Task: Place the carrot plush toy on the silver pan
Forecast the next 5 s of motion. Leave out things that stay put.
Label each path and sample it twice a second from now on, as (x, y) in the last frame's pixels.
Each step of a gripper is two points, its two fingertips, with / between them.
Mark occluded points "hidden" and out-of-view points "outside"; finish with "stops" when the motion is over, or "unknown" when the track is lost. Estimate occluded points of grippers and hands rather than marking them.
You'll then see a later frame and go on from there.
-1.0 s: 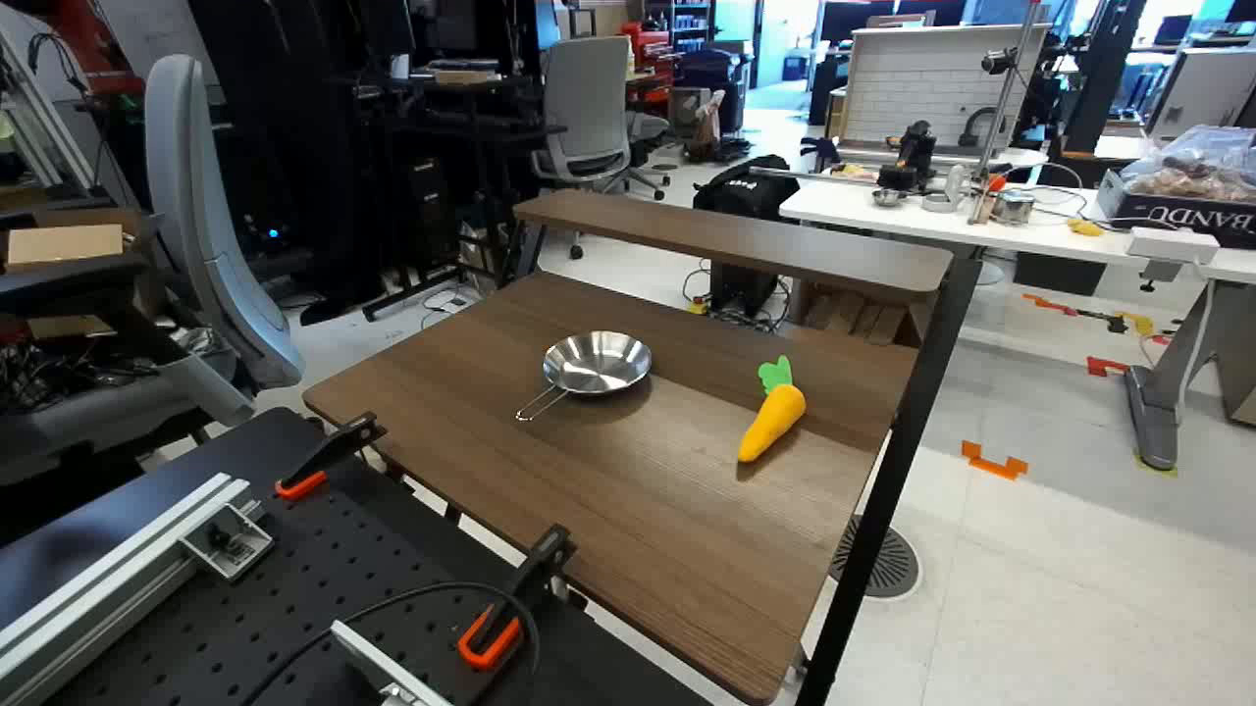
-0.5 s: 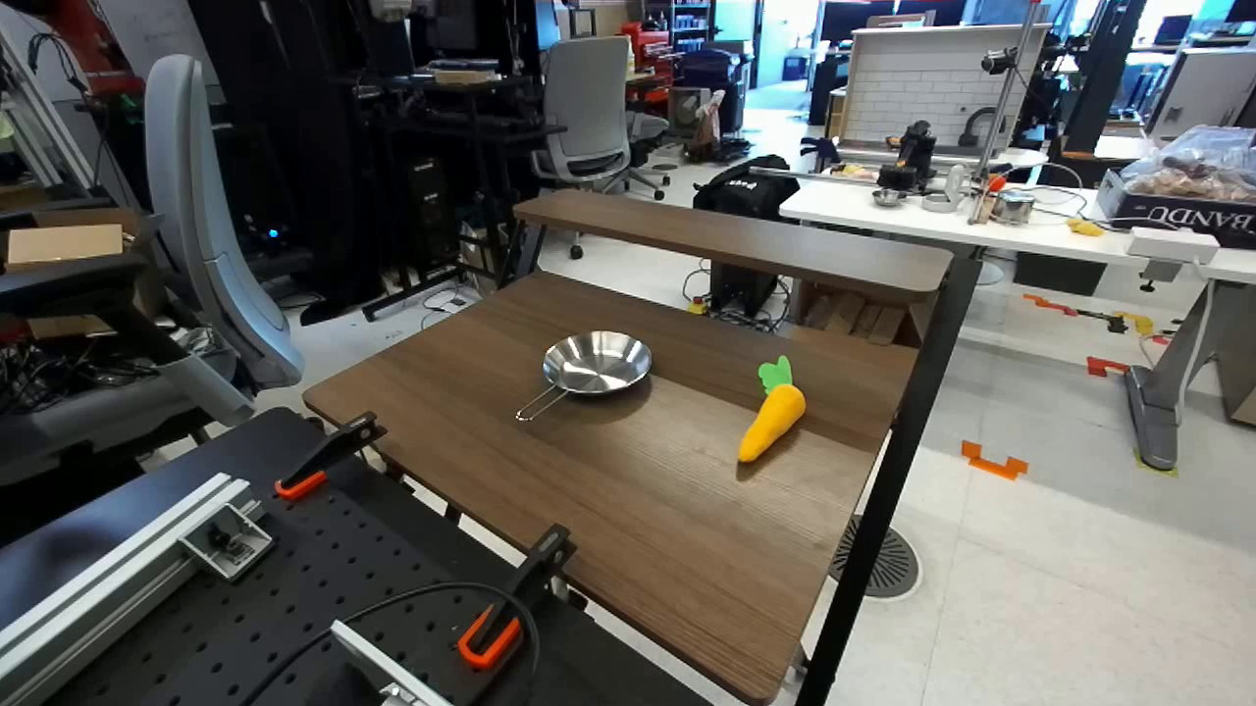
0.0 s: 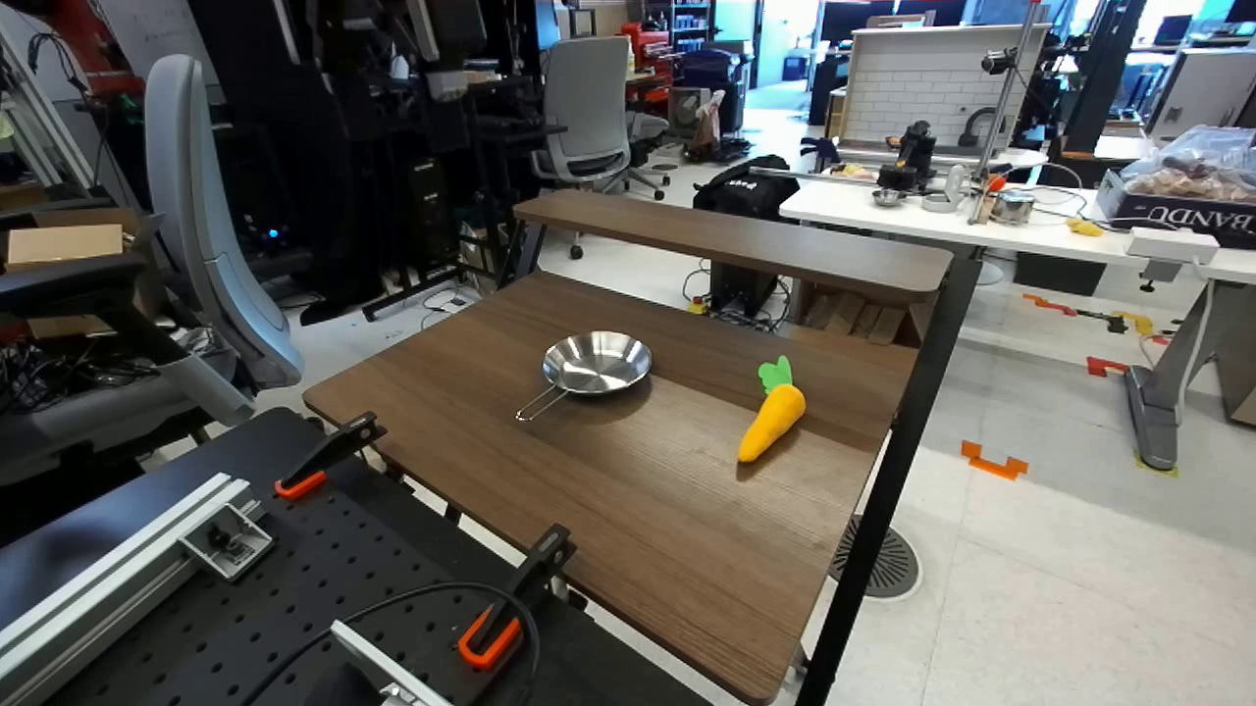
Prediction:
orange carrot plush toy: (773, 412) (773, 412) (773, 412) (773, 412) (773, 412) (773, 412) (773, 412) (773, 412) (771, 405) (768, 366) (711, 323)
gripper: (449, 142)/(370, 133) (566, 274)/(485, 247) (679, 364)/(594, 330) (777, 377)/(688, 347) (829, 387)/(741, 361) (835, 408)/(753, 385) (827, 426)/(749, 403) (808, 440)/(759, 425) (790, 429)/(776, 425) (784, 384)/(775, 382) (732, 321)/(723, 320)

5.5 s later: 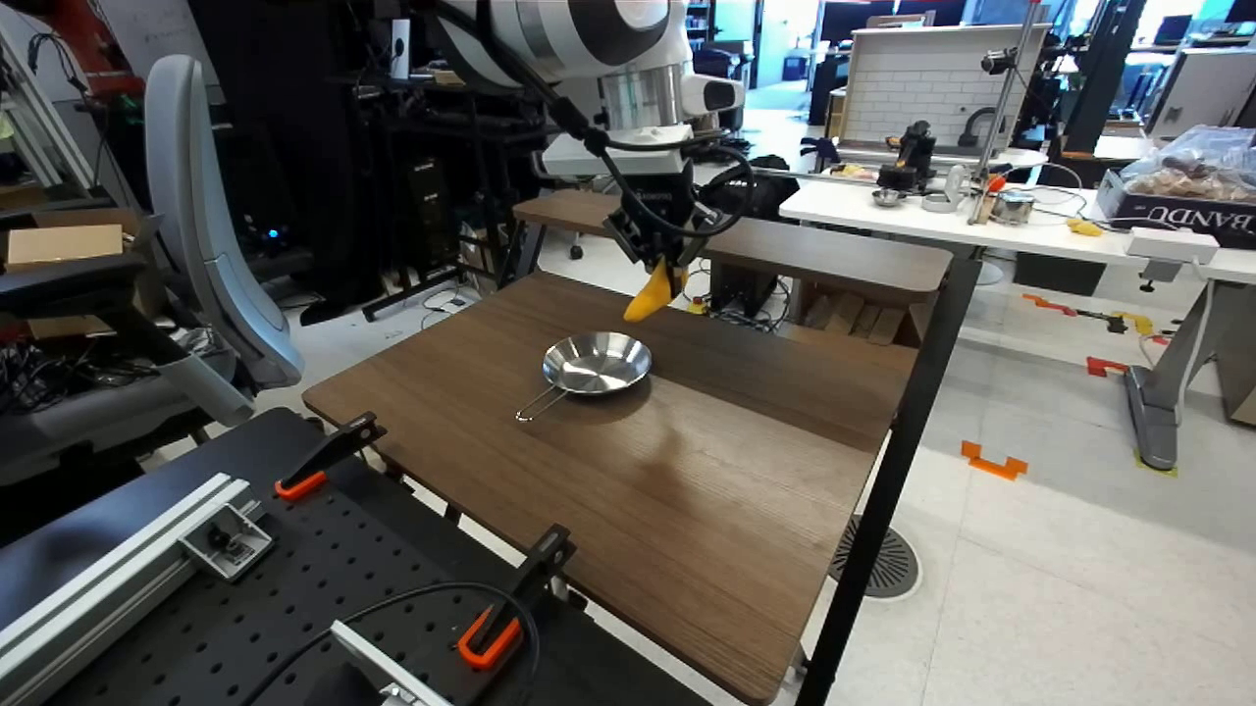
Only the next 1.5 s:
orange carrot plush toy: (657, 282) (612, 288) (602, 314) (614, 349)
gripper: (675, 296)/(667, 295) (627, 299)/(619, 298) (613, 307)/(591, 305) (623, 305)/(567, 299)

